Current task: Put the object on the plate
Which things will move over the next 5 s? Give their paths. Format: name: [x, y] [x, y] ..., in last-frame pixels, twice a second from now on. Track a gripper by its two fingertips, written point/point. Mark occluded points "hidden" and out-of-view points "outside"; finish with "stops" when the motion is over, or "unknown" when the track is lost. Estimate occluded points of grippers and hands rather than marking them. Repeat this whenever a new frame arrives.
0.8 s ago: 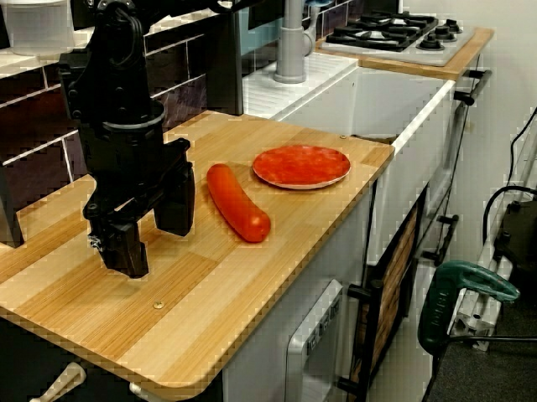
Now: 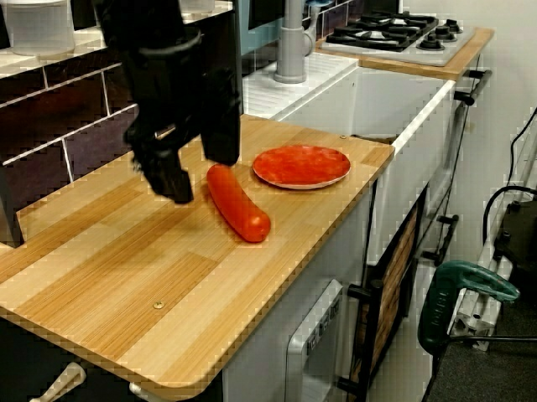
red toy sausage: [237, 204] [237, 204] [237, 204] [237, 204] [231, 202] [225, 199] [234, 183] [269, 149] [304, 116] [299, 130] [295, 144]
black robot gripper: [176, 200]/[222, 162] [211, 179]/[262, 151] [208, 184]/[263, 164] [206, 189]/[264, 177] [203, 199]/[255, 187] [200, 211]/[244, 196] [211, 203]/[251, 189] [245, 167]/[285, 156] [279, 131]/[319, 124] [274, 145]/[318, 137] [270, 159]/[317, 151]

